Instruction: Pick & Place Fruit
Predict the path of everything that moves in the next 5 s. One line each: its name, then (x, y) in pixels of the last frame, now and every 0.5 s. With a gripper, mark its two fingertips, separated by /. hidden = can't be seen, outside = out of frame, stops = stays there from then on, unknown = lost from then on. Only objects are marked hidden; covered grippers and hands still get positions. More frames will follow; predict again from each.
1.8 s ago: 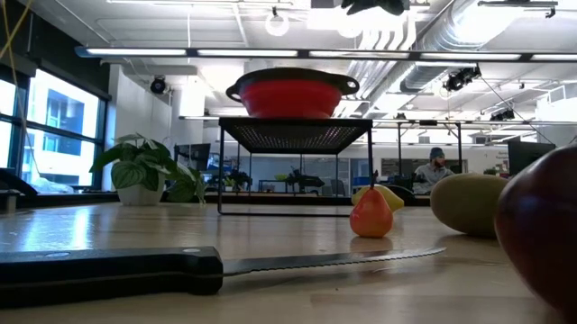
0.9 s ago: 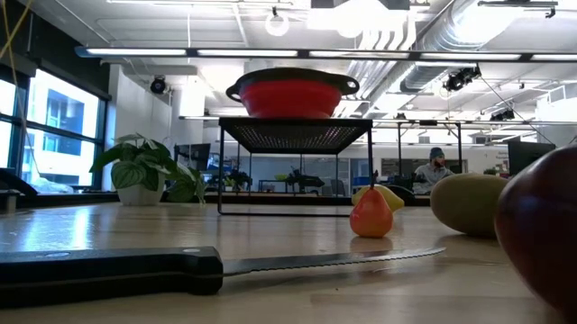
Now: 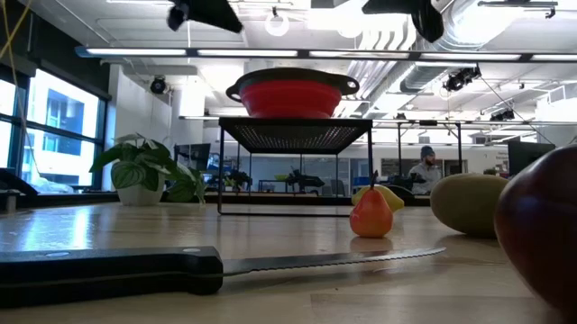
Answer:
red colander with dark rim: (292, 95) (292, 95) (292, 95) (292, 95) (298, 91) (307, 102) stops
robot's left gripper: (241, 30)/(241, 30) (276, 58)/(276, 58) (298, 78)/(298, 78) (293, 92)/(293, 92) (300, 91)/(300, 91) (306, 117)/(306, 117) (308, 109)/(308, 109) (317, 89)/(317, 89) (335, 64)/(336, 64) (357, 75)/(357, 75) (345, 84)/(345, 84)
robot's right gripper: (361, 13)/(361, 13) (366, 20)/(366, 20) (368, 12)/(368, 13) (372, 6)/(372, 6) stops

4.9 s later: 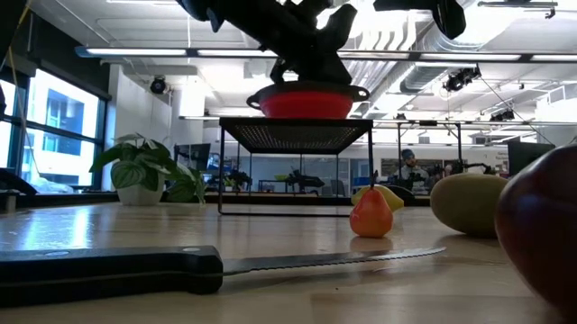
robot's left gripper: (350, 82)/(350, 82) (324, 102)/(324, 102) (311, 110)/(311, 110) (310, 109)/(311, 109) (325, 99)/(325, 99) (298, 22)/(298, 22) (258, 10)/(258, 10) (222, 1)/(222, 1) outside outside outside
robot's right gripper: (373, 8)/(373, 8) (373, 8)/(373, 8) (374, 11)/(374, 11) (375, 12)/(375, 12) (375, 13)/(375, 13) (375, 13)/(376, 13) (376, 14)/(376, 14) (377, 15)/(377, 15) (376, 15)/(376, 15) (373, 1)/(373, 1) outside

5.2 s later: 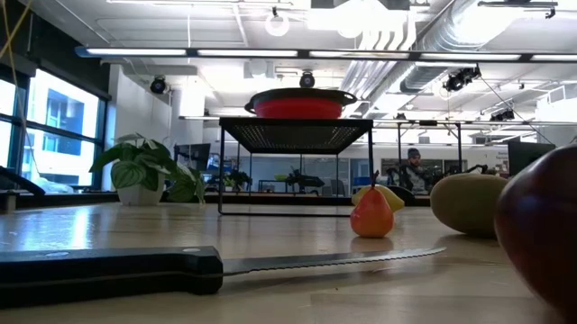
robot's left gripper: outside outside outside outside outside outside outside outside outside (166, 9)/outside (184, 6)/outside

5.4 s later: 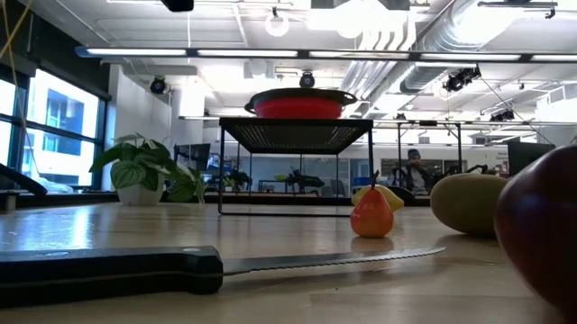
robot's left gripper: (184, 7)/outside (189, 71)/outside (222, 82)/(243, 11) (321, 100)/(361, 61) (354, 117)/(393, 92) (381, 138)/(427, 116) (359, 163)/(403, 151) (352, 184)/(395, 177) (346, 193)/(387, 189) (357, 196)/(399, 191) (351, 206)/(393, 204)

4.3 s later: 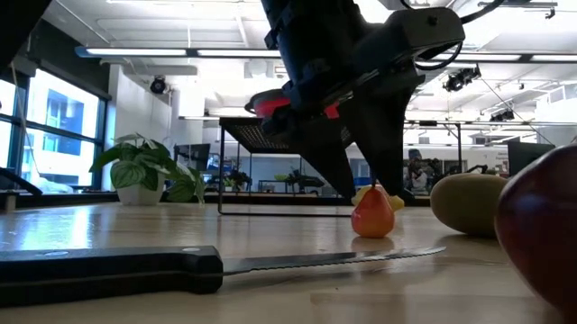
red-orange pear: (371, 214) (371, 214) (371, 214) (371, 214) (371, 214) (371, 214) (371, 214) (371, 214) (372, 214) (381, 178) (382, 100)
robot's left gripper: (349, 193)/(390, 189) (350, 207)/(391, 206) (349, 215)/(391, 215) (350, 214)/(392, 214) (350, 213)/(393, 213) (349, 214)/(392, 213) (349, 214)/(393, 213) (353, 214)/(387, 213) (360, 213)/(382, 213) (366, 194)/(386, 192) (375, 96)/(391, 88)

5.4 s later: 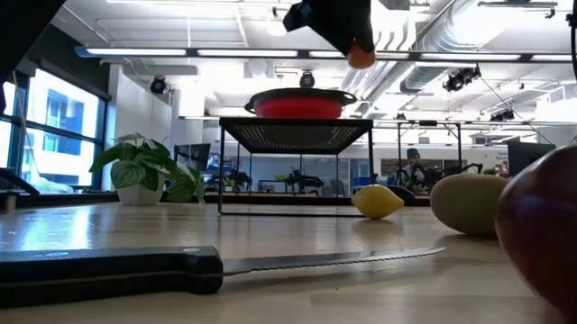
red-orange pear: (361, 52) (339, 51) (319, 68) hidden hidden hidden hidden hidden hidden hidden hidden
robot's left gripper: (352, 61)/(364, 53) (334, 54)/(344, 50) (308, 77)/(317, 76) (291, 99)/(299, 96) (292, 112)/(301, 110) (292, 112)/(301, 110) (292, 113)/(305, 108) (295, 111)/(303, 109) (297, 111)/(301, 110) (306, 107)/(307, 107) (324, 85)/(325, 84)

